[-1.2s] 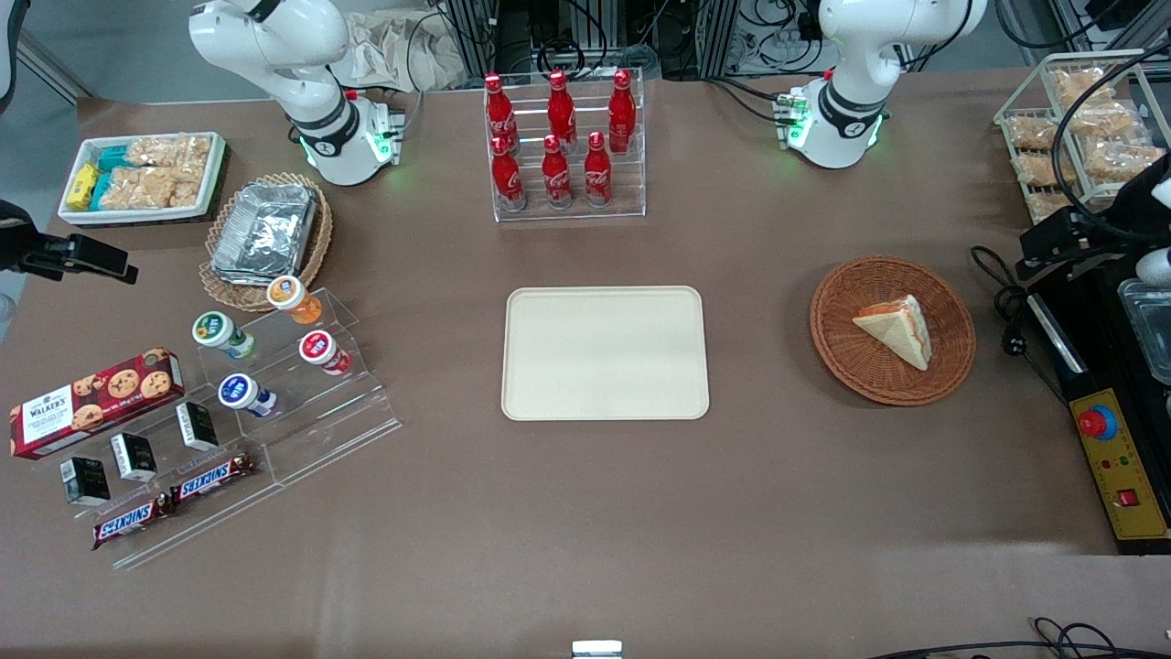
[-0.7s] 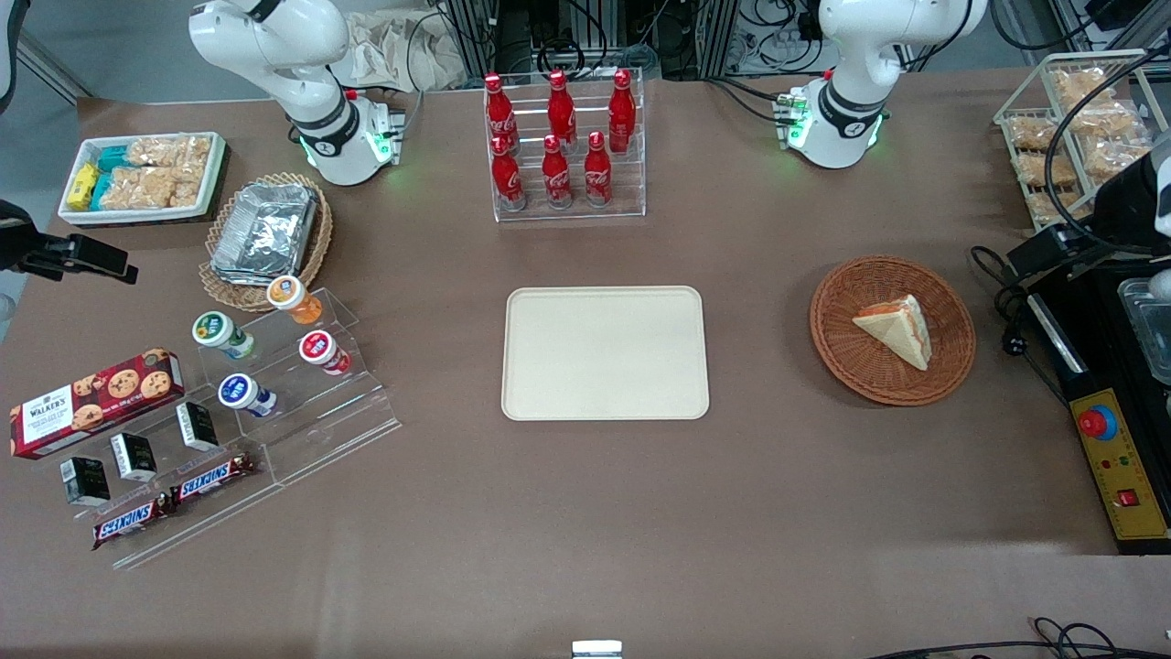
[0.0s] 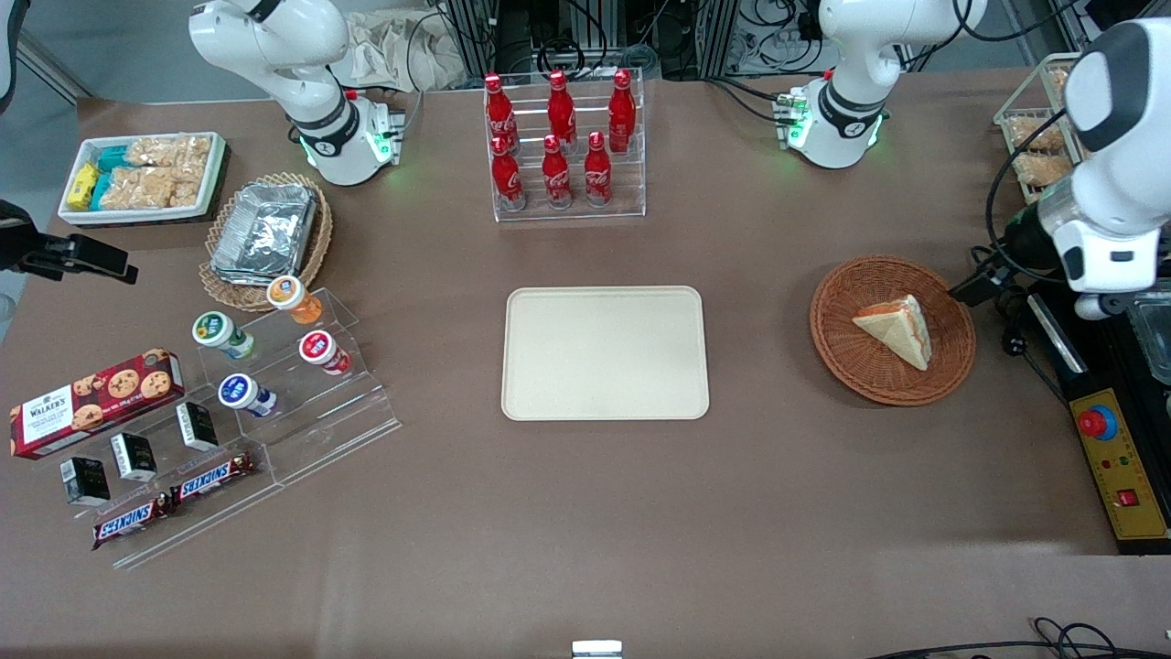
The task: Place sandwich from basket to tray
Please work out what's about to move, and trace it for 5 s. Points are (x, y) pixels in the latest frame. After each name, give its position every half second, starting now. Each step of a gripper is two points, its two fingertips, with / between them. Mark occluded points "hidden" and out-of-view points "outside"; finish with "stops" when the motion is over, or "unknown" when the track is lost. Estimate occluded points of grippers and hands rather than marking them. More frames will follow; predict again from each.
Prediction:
triangular sandwich: (897, 329) (897, 329) (897, 329) (897, 329) (897, 329) (899, 329) (915, 326) (969, 284) (903, 265) (777, 311) (701, 361)
right gripper: (951, 291)/(962, 304) (925, 304)/(936, 316) (913, 321)/(925, 333) (900, 328)/(913, 340) (892, 325)/(905, 335) (893, 325)/(905, 334) (911, 317)/(922, 328) (966, 267)/(977, 278) (888, 233)/(913, 244) (760, 295)/(789, 303) (689, 360)/(713, 362)

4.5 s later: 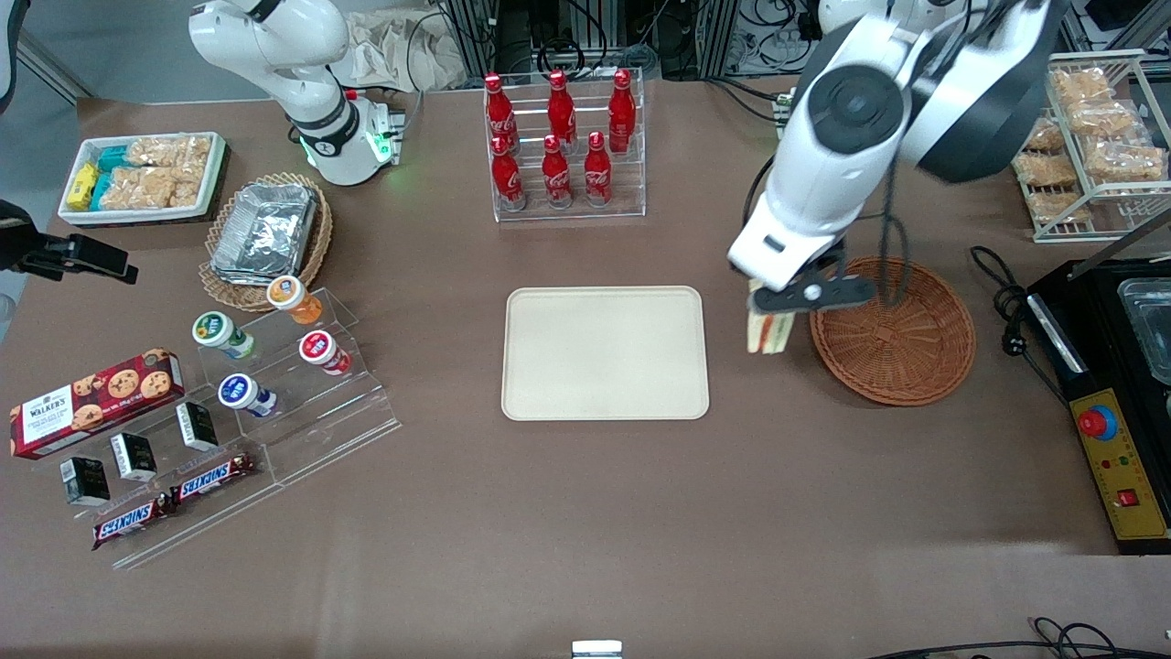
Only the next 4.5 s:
triangular sandwich: (770, 315) (697, 363) (678, 371) stops
right gripper: (754, 300)/(783, 308) (686, 363)/(710, 365) (665, 377)/(689, 378) (662, 381)/(688, 382) (659, 382)/(693, 384) (728, 340)/(760, 342) (804, 293)/(833, 295) (923, 249)/(943, 255) (1008, 235)/(1021, 245) (1003, 251)/(1015, 262)

